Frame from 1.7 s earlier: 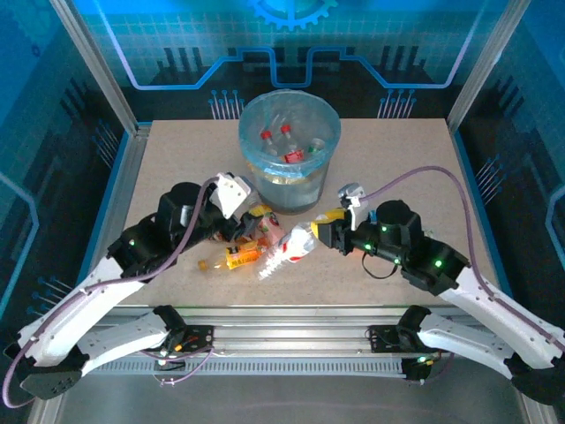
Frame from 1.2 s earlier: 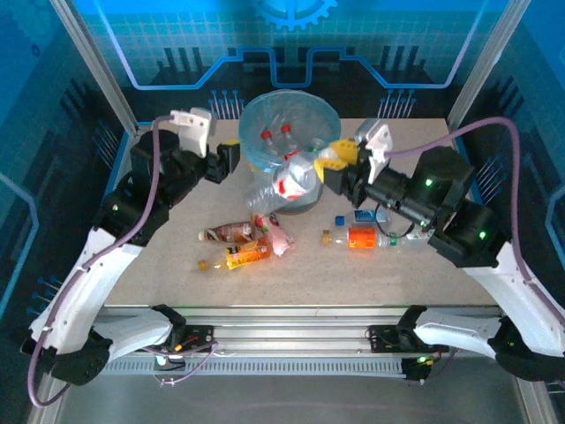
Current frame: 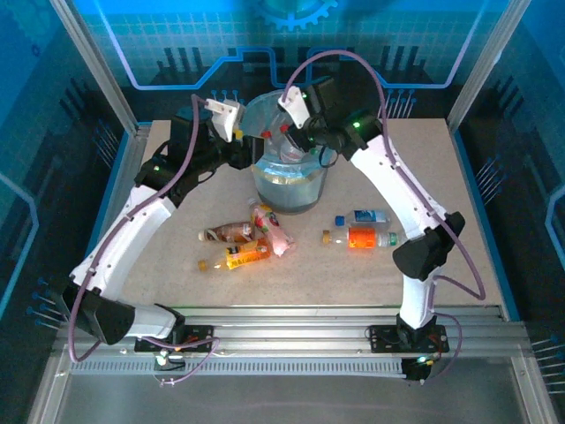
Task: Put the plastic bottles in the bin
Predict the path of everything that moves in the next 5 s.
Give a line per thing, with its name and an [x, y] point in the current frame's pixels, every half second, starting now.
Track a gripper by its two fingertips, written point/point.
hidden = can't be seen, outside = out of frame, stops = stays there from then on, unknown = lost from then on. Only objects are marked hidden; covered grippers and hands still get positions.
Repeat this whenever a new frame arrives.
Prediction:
clear bottle with red and white label: [294, 144] [292, 148] [291, 151] [290, 155] [287, 160] stops
robot's left gripper: [242, 134]/[261, 140] [242, 133]/[261, 139] [239, 132]/[258, 138] [237, 131]/[256, 136] [236, 132]/[256, 136] [238, 131]/[257, 136] [291, 173]/[308, 188] [298, 227]/[311, 244] [279, 225]/[296, 241] [228, 209]/[252, 213] [224, 214]/[249, 216]
robot's right gripper: [293, 133]/[300, 127] [286, 137]/[293, 130] [284, 130]/[291, 124] [288, 135]/[294, 128] [285, 149]/[299, 135] [294, 124]/[316, 107] [343, 187]/[366, 174] [351, 239]/[364, 218] [321, 248]/[327, 226] [289, 239]/[307, 223] [278, 247]/[297, 235]

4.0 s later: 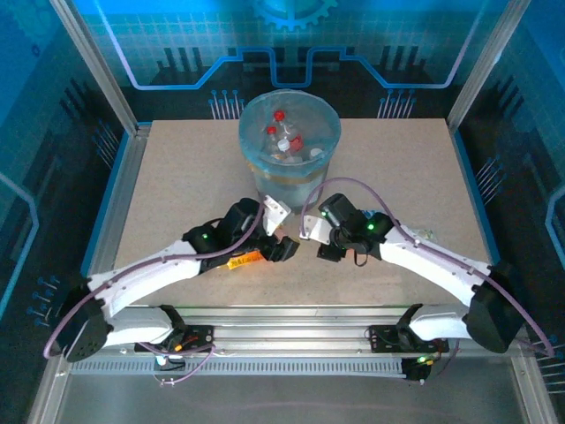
pink label bottle: [270, 228] [270, 228] [270, 228] [271, 229] [277, 232] [283, 236] [281, 237] [277, 235] [260, 215] [258, 185] [271, 156]
robot's left gripper: [280, 225]/[297, 242] [229, 209]/[253, 213] [224, 214]/[249, 216] [224, 214]/[249, 215] [228, 215]/[252, 215] [234, 209]/[254, 203] [255, 208]/[265, 202] [257, 206]/[262, 202] [233, 184]/[239, 181] [207, 119]/[215, 119] [256, 90]/[265, 91]
robot's right gripper: [322, 248]/[328, 226] [290, 239]/[307, 223] [278, 247]/[297, 234] [281, 247]/[294, 238] [290, 252]/[302, 244] [301, 257]/[311, 248] [298, 260]/[307, 250] [296, 258]/[306, 248] [287, 263]/[303, 238] [300, 232]/[322, 203] [310, 214]/[338, 189]

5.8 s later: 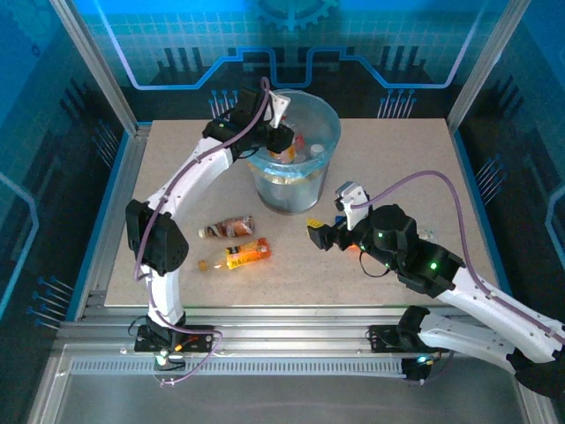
clear bottle with orange label: [355, 238] [355, 238] [355, 238] [355, 238] [355, 238] [355, 238] [355, 238] [355, 240] [352, 239] [338, 236] [324, 231]
robot's left gripper: [281, 134]/[289, 137] [280, 137]/[290, 141] [279, 130]/[295, 134] [280, 122]/[291, 124] [277, 123]/[287, 125] [254, 142]/[270, 150] [257, 185]/[271, 197] [257, 188]/[271, 200] [257, 188]/[271, 200] [256, 182]/[271, 194] [278, 186]/[290, 198]
robot's right gripper: [311, 218]/[339, 197] [312, 224]/[340, 203] [313, 223]/[341, 203] [313, 223]/[341, 203] [309, 228]/[336, 206] [326, 243]/[344, 213] [353, 250]/[370, 224] [353, 253]/[368, 229] [351, 249]/[362, 233] [340, 247]/[350, 232] [321, 243]/[329, 227]

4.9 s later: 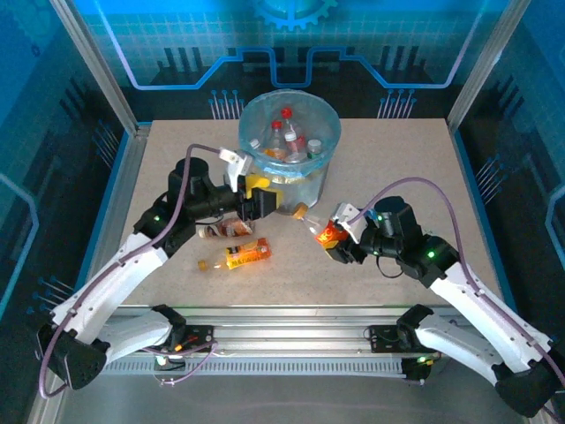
clear bottle with orange label: [326, 231] [315, 229] [314, 226] [307, 204] [293, 169] [287, 152] [292, 163] [294, 166] [296, 168] [298, 169] hidden
robot's left gripper: [269, 182]/[282, 193] [291, 194]/[301, 205] [294, 197]/[299, 203] [286, 155]/[293, 162] [276, 97]/[288, 100] [278, 137]/[289, 141] [290, 152]/[300, 156] [294, 151]/[303, 156] [290, 148]/[306, 154] [274, 118]/[296, 126] [234, 152]/[259, 160]
robot's right gripper: [326, 243]/[335, 227] [312, 238]/[319, 222] [311, 236]/[319, 220] [316, 231]/[338, 201] [336, 222]/[365, 194] [338, 226]/[367, 199] [338, 228]/[366, 201] [338, 230]/[366, 204] [339, 230]/[368, 204] [338, 226]/[368, 202] [309, 238]/[329, 207]

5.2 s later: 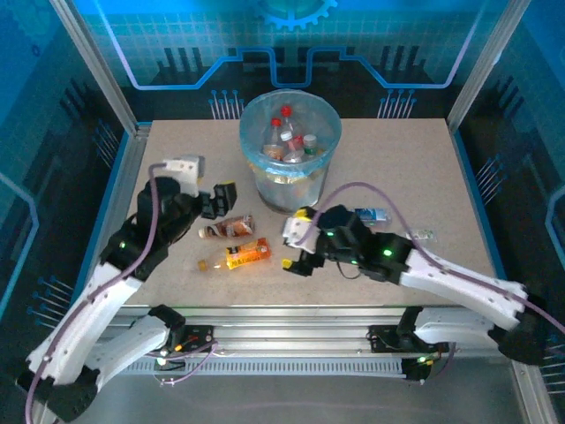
bottle with yellow and orange label: [237, 257] [237, 258] [237, 259] [245, 263] [272, 233] [291, 221] [295, 220] [297, 219] [297, 199] [297, 147] [297, 122]
robot's left gripper: [201, 177]/[231, 182] [153, 203]/[190, 198] [151, 207]/[188, 201] [151, 206]/[189, 200] [205, 183]/[233, 186] [255, 191]/[265, 192] [264, 193]/[269, 193] [269, 193]/[274, 193] [266, 171]/[271, 171] [247, 83]/[255, 84] [284, 104]/[292, 105]
robot's right gripper: [285, 257]/[295, 220] [244, 264]/[240, 233] [243, 270]/[239, 248] [251, 269]/[248, 254] [276, 243]/[280, 227] [292, 230]/[299, 216] [294, 231]/[302, 216] [295, 232]/[304, 218] [296, 232]/[319, 203] [327, 210]/[360, 184] [335, 215]/[367, 190]

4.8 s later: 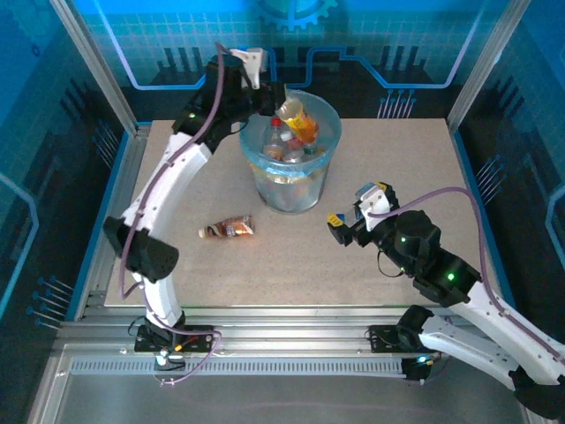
bottle with yellow and orange label: [297, 117] [298, 130] [299, 142] [300, 151] [301, 154] stops
clear bottle with green label: hidden hidden hidden hidden hidden [409, 238] [404, 239] [389, 242] [367, 248] [357, 250] [358, 248]
robot's left gripper: [273, 88]/[281, 89] [296, 115]/[304, 117] [297, 142]/[304, 144] [289, 120]/[307, 124] [255, 112]/[279, 121] [270, 187]/[289, 200] [268, 188]/[288, 202] [266, 188]/[286, 202] [264, 188]/[285, 202] stops
robot's right gripper: [333, 212]/[366, 188] [338, 219]/[370, 195] [340, 224]/[371, 200] [340, 225]/[371, 201] [366, 208]/[402, 196] [408, 209]/[441, 215] [406, 208]/[434, 218] [385, 224]/[412, 235] [355, 237]/[381, 244] [345, 244]/[374, 246] [344, 252]/[375, 249]

